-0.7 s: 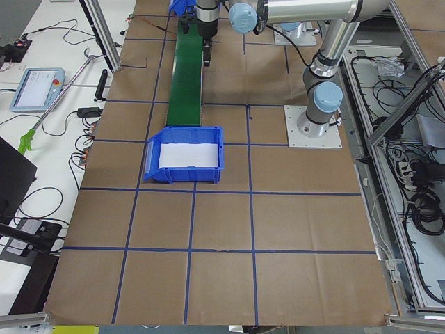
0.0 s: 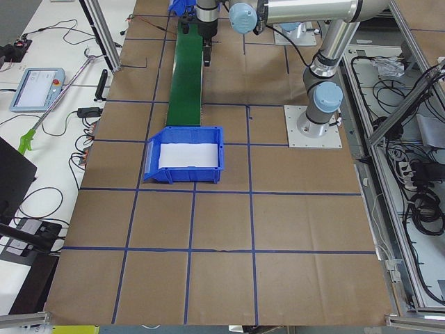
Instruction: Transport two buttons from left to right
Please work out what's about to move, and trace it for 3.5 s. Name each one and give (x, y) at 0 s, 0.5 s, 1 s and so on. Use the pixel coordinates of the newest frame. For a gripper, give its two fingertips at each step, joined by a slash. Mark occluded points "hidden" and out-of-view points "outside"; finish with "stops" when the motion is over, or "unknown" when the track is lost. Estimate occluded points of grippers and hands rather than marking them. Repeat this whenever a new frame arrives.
robot's right gripper: (190, 2)/outside outside outside outside outside outside outside outside

